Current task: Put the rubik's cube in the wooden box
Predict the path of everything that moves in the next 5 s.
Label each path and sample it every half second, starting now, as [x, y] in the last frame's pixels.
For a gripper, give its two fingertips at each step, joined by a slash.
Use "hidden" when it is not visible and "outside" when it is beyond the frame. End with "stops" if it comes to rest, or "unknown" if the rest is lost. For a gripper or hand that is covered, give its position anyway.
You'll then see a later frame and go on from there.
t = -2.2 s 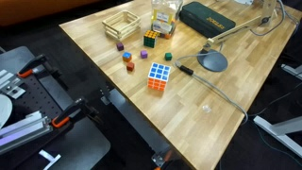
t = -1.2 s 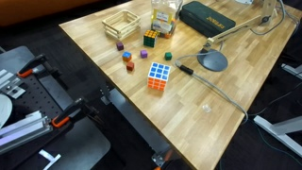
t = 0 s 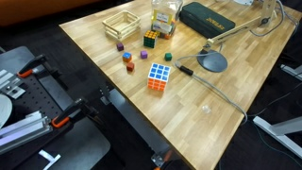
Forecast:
gripper: outside outside outside outside outside [147, 20]/[133, 15] [150, 20]/[135, 15] [151, 27]/[136, 22] [152, 31]/[137, 25] [152, 32]/[137, 27] [157, 36]/[143, 31]

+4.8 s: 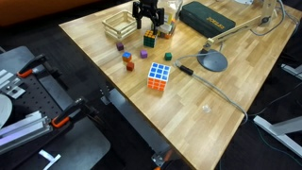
black-edged rubik's cube: [151, 39] [150, 39] [150, 39] [141, 29] [132, 20] [124, 11] [124, 13] [124, 15] [125, 17] [125, 17] [127, 23]
gripper: [154, 35]/[140, 30] [158, 37]/[144, 32] [156, 39]/[145, 35] [153, 33]/[149, 32] [140, 15]/[137, 14] [127, 9]/[124, 8] [131, 9]/[127, 8] [129, 17]/[125, 16] [130, 16]/[122, 14] [130, 16]/[122, 14] [131, 15]/[118, 13]

